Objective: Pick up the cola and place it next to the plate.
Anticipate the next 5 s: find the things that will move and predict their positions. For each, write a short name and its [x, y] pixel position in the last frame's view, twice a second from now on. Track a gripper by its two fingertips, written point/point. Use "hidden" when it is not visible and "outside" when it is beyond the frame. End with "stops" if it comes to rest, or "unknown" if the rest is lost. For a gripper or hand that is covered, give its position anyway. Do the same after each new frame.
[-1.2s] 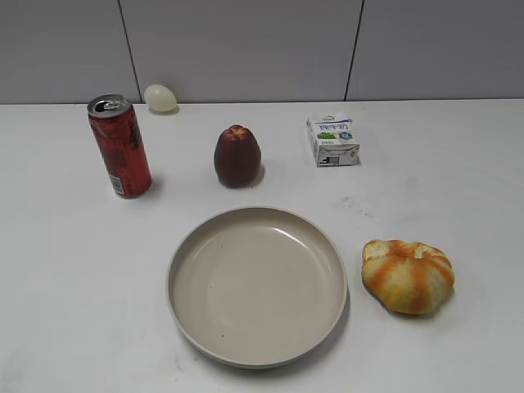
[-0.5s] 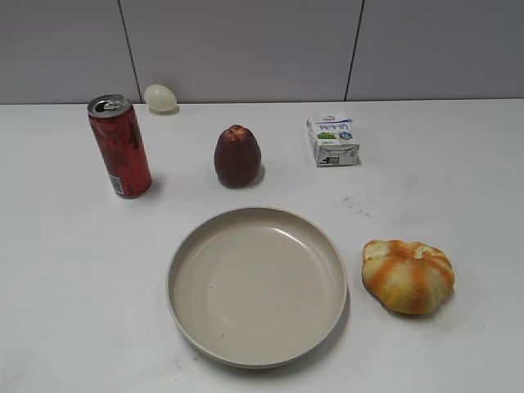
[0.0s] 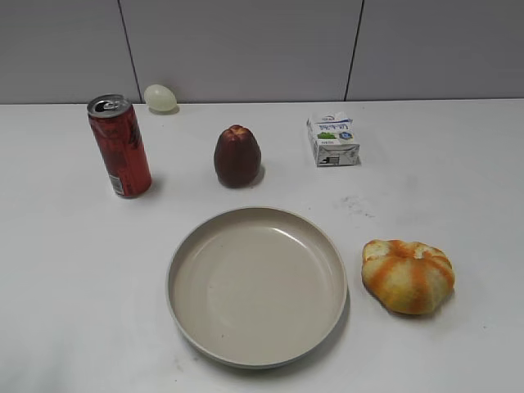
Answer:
red cola can: [120, 147] [120, 147] [120, 147] [120, 147] [120, 147] [119, 149] [177, 137] [235, 133] [234, 152] [233, 157] [232, 158]
robot's left gripper: outside [18, 6]/[64, 22] [98, 64]/[137, 81] [106, 77]/[142, 95] [110, 88]/[146, 106] [116, 104]/[144, 118] [141, 53]/[171, 72] [237, 79]/[264, 103] [240, 113]/[262, 139] [235, 113]/[265, 145] [199, 18]/[238, 45]

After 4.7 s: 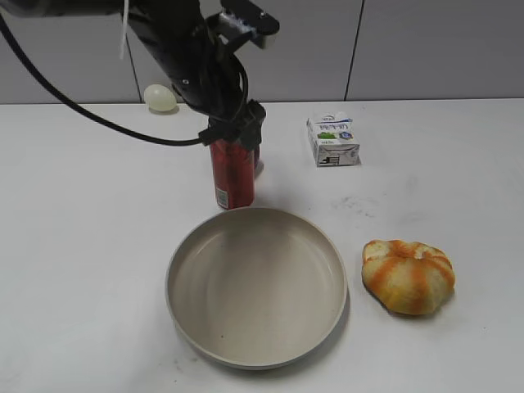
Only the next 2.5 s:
robot's left gripper: [236, 99]/[267, 131] outside/[164, 14] outside outside outside outside

